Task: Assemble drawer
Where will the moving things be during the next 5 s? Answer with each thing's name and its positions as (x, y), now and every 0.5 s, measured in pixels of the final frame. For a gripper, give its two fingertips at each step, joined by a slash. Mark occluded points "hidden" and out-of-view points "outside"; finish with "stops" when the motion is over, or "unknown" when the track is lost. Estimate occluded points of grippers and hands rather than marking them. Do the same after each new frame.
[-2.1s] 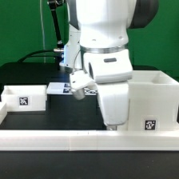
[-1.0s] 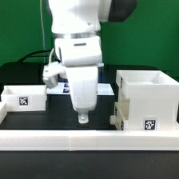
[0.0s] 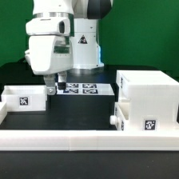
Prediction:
white drawer with knob: (24, 98) (24, 98) (24, 98) (24, 98) (24, 98) (24, 98) (24, 98) (27, 99) (55, 91) (65, 91) (69, 95)
gripper: (52, 93)/(60, 90) (48, 94)/(62, 90) (31, 87)/(55, 85) (27, 87)/(53, 86) (30, 93)/(55, 90) (29, 100)/(53, 98) (38, 100)/(47, 99) (43, 100)/(45, 99) (70, 92)/(72, 92) (79, 91)/(81, 91) (75, 93)/(76, 93)

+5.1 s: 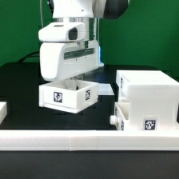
white drawer with knob: (69, 96) (77, 98) (88, 98) (96, 99) (97, 100) (98, 101) (101, 98) (96, 100) (97, 100) (100, 100) (97, 100)
gripper: (74, 94)/(75, 93) (74, 95)/(74, 95) (85, 96)/(84, 95) (88, 97)/(88, 97) (86, 98)/(86, 97) (86, 97)/(85, 97) (89, 94)/(89, 93) (84, 95)/(84, 95) (85, 96)/(85, 95) (87, 95)/(87, 94) (84, 95)/(84, 95)

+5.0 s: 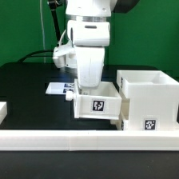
white drawer with knob: (97, 100) (88, 101) (92, 102) (93, 101) (94, 102) (98, 102) (103, 103) (105, 103) (106, 103) (109, 104) (110, 104)
gripper: (84, 95)/(84, 95) (73, 97)/(73, 96) (83, 97)/(83, 97) (82, 98)/(82, 98) (84, 99)/(83, 98) (87, 99)/(87, 99) (89, 100)/(89, 99) (91, 100)/(91, 100) (91, 100)/(91, 100) (95, 101)/(94, 100) (100, 101)/(100, 100)

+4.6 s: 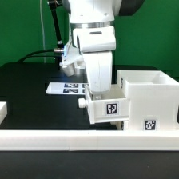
white drawer with knob: (110, 104) (110, 104) (110, 104) (110, 103) (111, 103) (111, 102) (112, 102) (112, 102) (117, 102) (128, 103) (140, 103)
gripper: (96, 101)/(96, 100) (100, 101)/(100, 100) (97, 101)/(97, 100) (100, 101)/(100, 100) (100, 100)/(100, 99) (102, 98)/(100, 89) (80, 84)/(80, 75) (71, 97)/(71, 86) (82, 103)/(81, 91) (100, 107)/(97, 95) (107, 107)/(106, 94)

